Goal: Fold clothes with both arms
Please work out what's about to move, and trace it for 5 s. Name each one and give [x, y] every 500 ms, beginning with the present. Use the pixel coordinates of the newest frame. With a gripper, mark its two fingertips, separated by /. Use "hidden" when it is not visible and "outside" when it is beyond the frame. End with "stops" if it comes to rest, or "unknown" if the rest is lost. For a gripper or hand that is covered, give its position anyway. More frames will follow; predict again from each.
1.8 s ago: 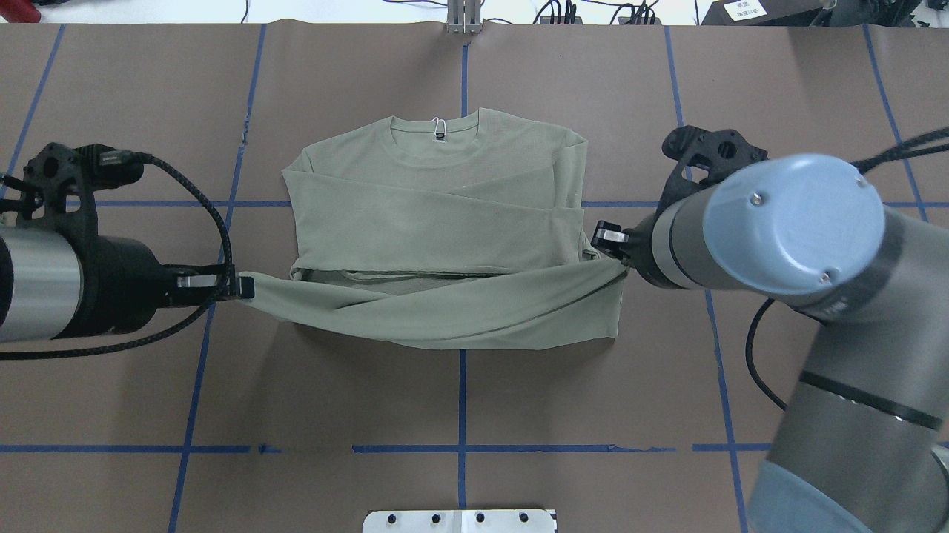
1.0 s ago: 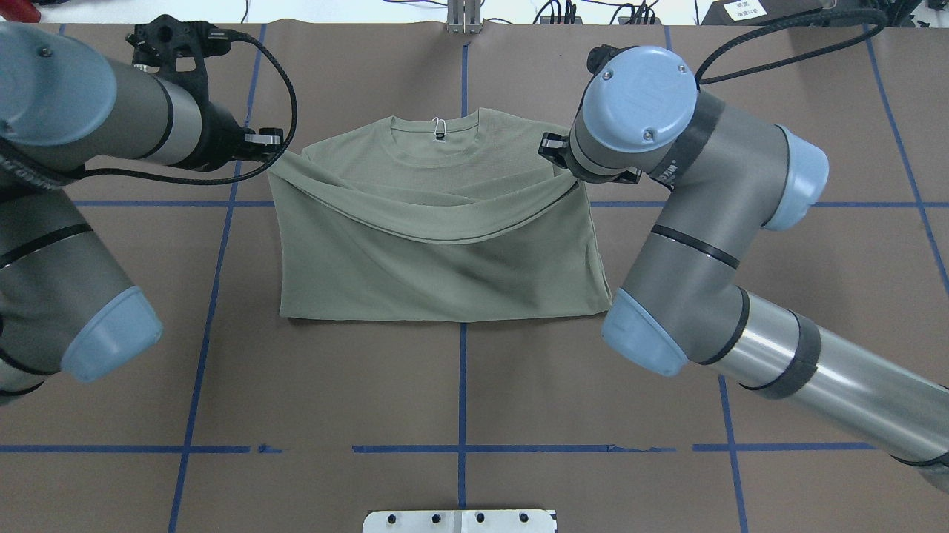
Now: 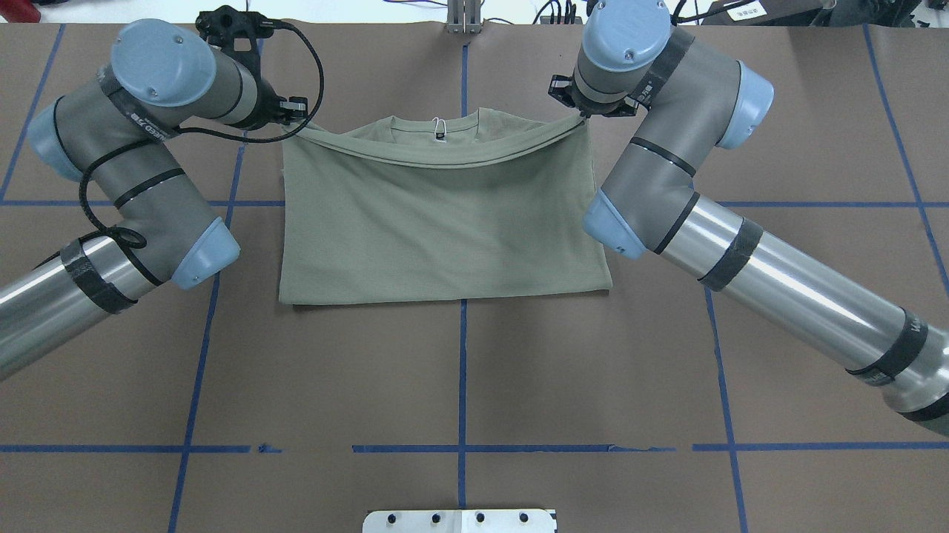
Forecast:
olive green shirt: [442, 213] [443, 209] [444, 209] [444, 210] [445, 210] [445, 210] [445, 210] [445, 209] [433, 200] [409, 182] [391, 164]
robot's left gripper: [285, 118]/[287, 118] [288, 115]/[290, 115] [277, 121]/[304, 125] [239, 187]/[287, 197] [256, 274]/[287, 272] [277, 299]/[305, 295] [291, 297]/[309, 294] [299, 294]/[300, 294] [264, 246]/[265, 246] [236, 154]/[238, 154] [247, 85]/[249, 85]
robot's right gripper: [585, 112]/[587, 112] [588, 114]/[590, 114] [569, 120]/[595, 125] [563, 132]/[616, 142] [562, 133]/[615, 143] [563, 133]/[616, 143] [563, 133]/[616, 143] [563, 133]/[616, 143] [563, 133]/[616, 143] [560, 136]/[614, 145] [548, 142]/[601, 153]

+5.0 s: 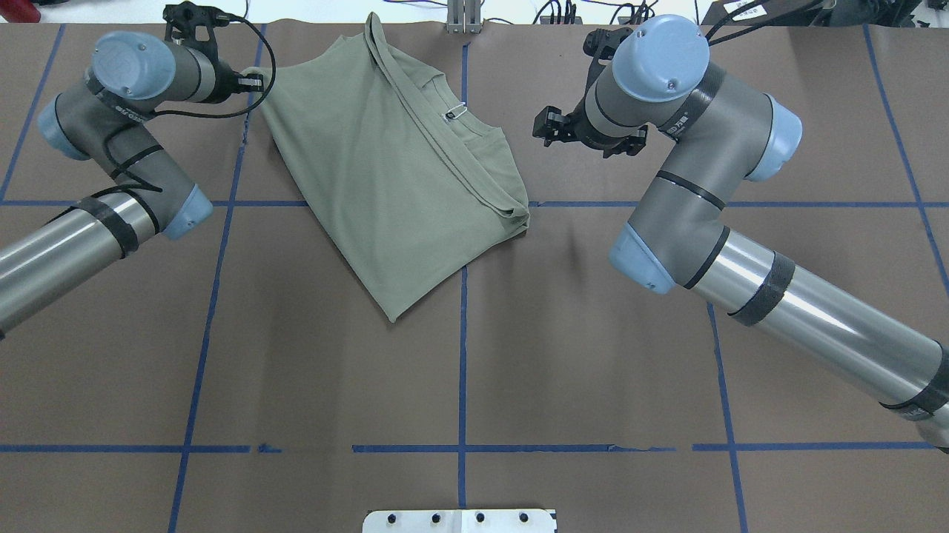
olive green shirt: [391, 164] [382, 159] [381, 158] [381, 158] [381, 158] [381, 158] [382, 162] [414, 204] [452, 252] [460, 266] [460, 266]
robot's left gripper: [248, 85]/[249, 85] [228, 70]/[246, 74] [206, 80]/[251, 89] [208, 85]/[254, 93] [208, 86]/[253, 95] [208, 87]/[254, 95] stops
robot's right gripper: [548, 142]/[601, 153] [509, 149]/[560, 165] [493, 155]/[528, 170] [493, 179]/[525, 192] [497, 192]/[526, 203] [507, 196]/[515, 199] [509, 195]/[510, 195] [531, 267]/[532, 267] [542, 348]/[543, 348] [533, 371]/[557, 377] [497, 390]/[559, 387]

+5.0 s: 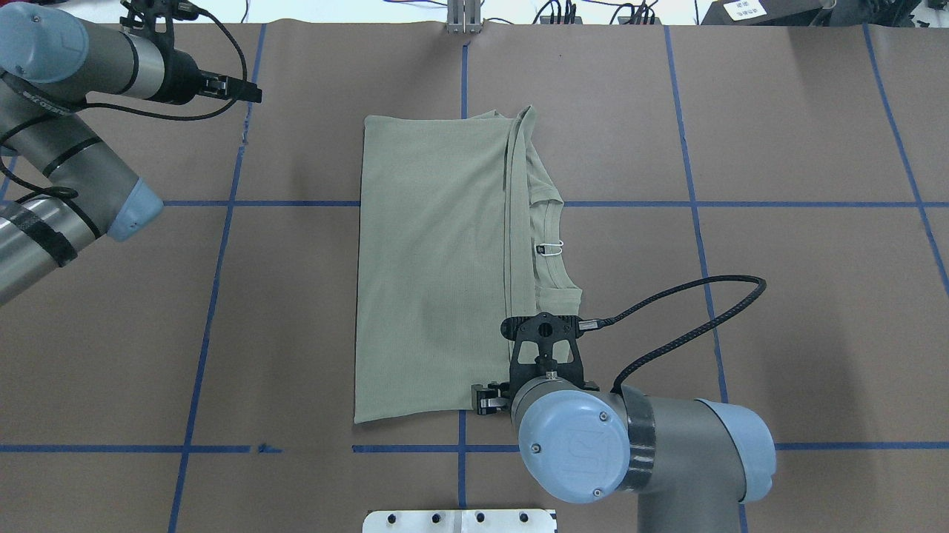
robot's right gripper: [497, 389]/[559, 387] [515, 402]/[558, 389] [523, 402]/[556, 389] [506, 400]/[536, 388] [514, 395]/[537, 386] [530, 381]/[530, 381] [575, 381]/[576, 381] [579, 405]/[595, 404] [544, 366]/[601, 361] [516, 290]/[573, 284] [519, 274]/[574, 267]

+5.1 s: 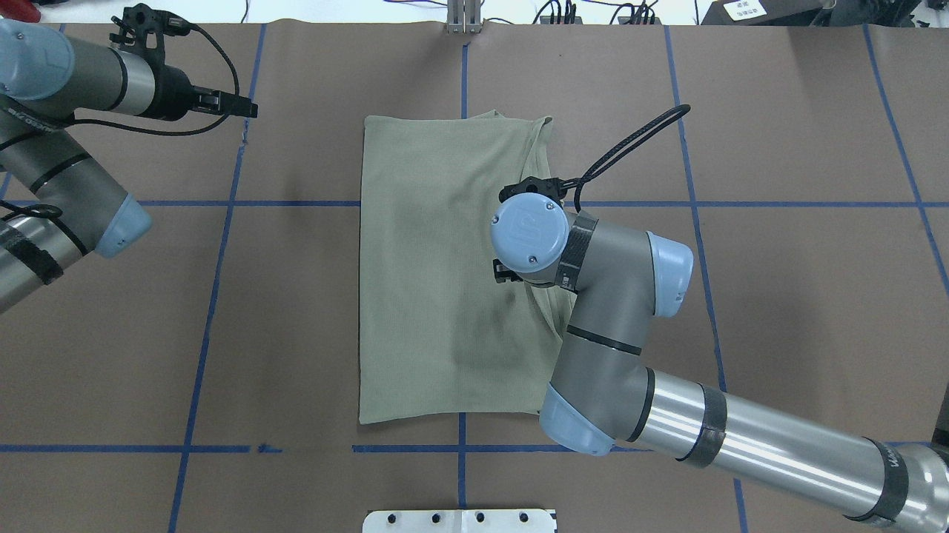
robot's left gripper: [212, 104]/[256, 112] [211, 104]/[256, 112] [211, 104]/[256, 112] [213, 104]/[258, 112] [216, 112]/[260, 116] [237, 152]/[283, 152] [250, 227]/[298, 224] [287, 279]/[335, 264] [312, 312]/[354, 291] [336, 358]/[371, 338] [344, 389]/[378, 369]
robot's right gripper: [522, 276]/[576, 269] [528, 282]/[581, 274] [550, 274]/[602, 263] [588, 252]/[641, 238] [576, 246]/[635, 235] [577, 252]/[636, 252] [584, 245]/[641, 262] [581, 246]/[636, 271] [592, 255]/[643, 281] stops

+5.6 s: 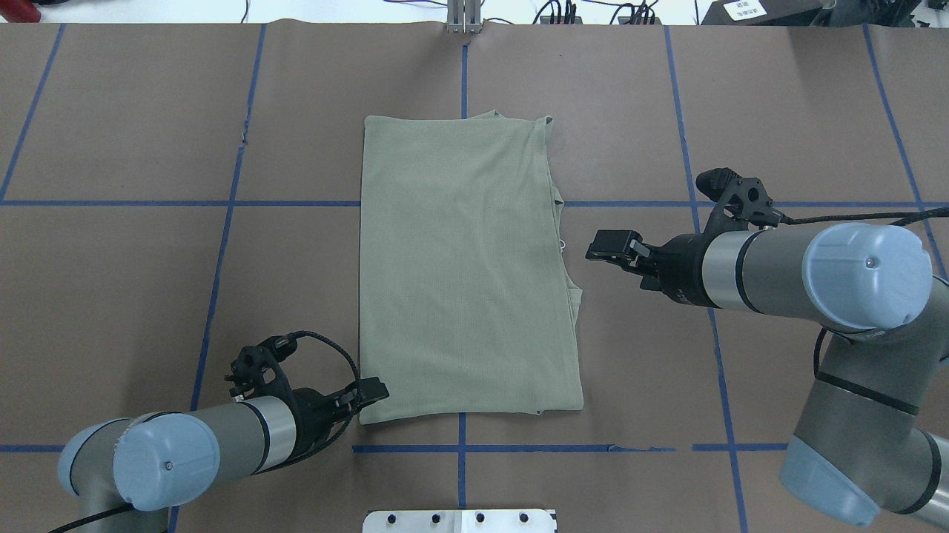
robot's left gripper: [350, 408]/[385, 389] [354, 419]/[388, 401] [356, 421]/[390, 404] [358, 421]/[392, 404] [365, 420]/[398, 404] [368, 419]/[399, 404] [378, 413]/[393, 406] [386, 406]/[388, 405] stops
robot's right gripper: [591, 253]/[640, 280] [591, 253]/[640, 280] [591, 253]/[641, 280] [591, 253]/[641, 280] [592, 254]/[641, 281] [591, 254]/[641, 281] [584, 262]/[634, 288] [553, 297]/[601, 330] [521, 346]/[567, 382] [523, 359]/[568, 393] [523, 365]/[569, 398]

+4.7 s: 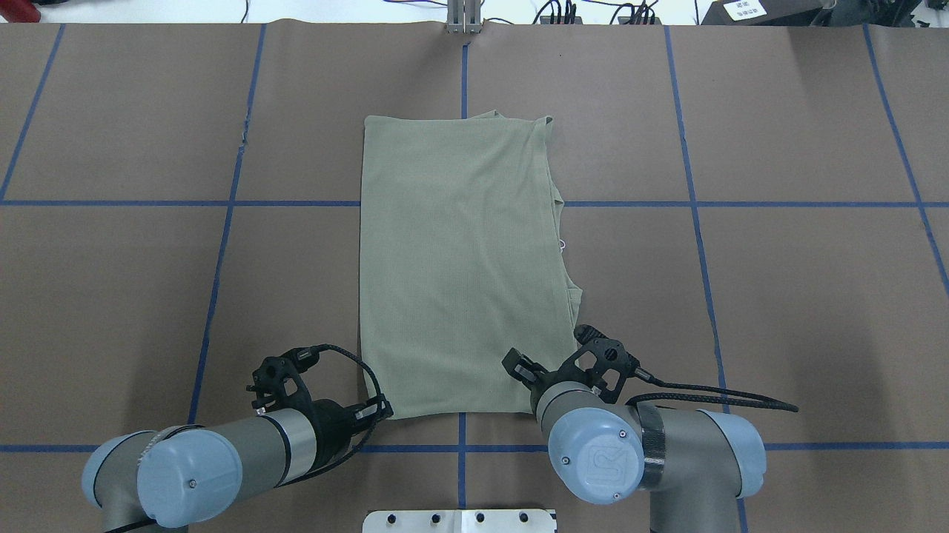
olive green shirt: [466, 268] [466, 268] [466, 268] [466, 271] [465, 282] [463, 312] [461, 287] [459, 274] [457, 266] [455, 258] [454, 252]
robot's left gripper: [388, 408]/[389, 407] [388, 408]/[389, 408] [388, 408]/[389, 408] [389, 408]/[390, 407] [382, 415]/[384, 415] [362, 424]/[365, 423] [365, 314]/[367, 313] [347, 235]/[349, 235] [360, 216]/[362, 216] [361, 199]/[363, 199] [364, 183]/[366, 183]
robot's right gripper: [522, 362]/[568, 395] [522, 367]/[568, 400] [525, 370]/[557, 396] [532, 376]/[535, 378] [542, 367]/[545, 369] [560, 374]/[563, 376] [541, 306]/[543, 308] [518, 252]/[521, 254] [509, 225]/[511, 226] [504, 208]/[506, 209] [510, 200]/[512, 202]

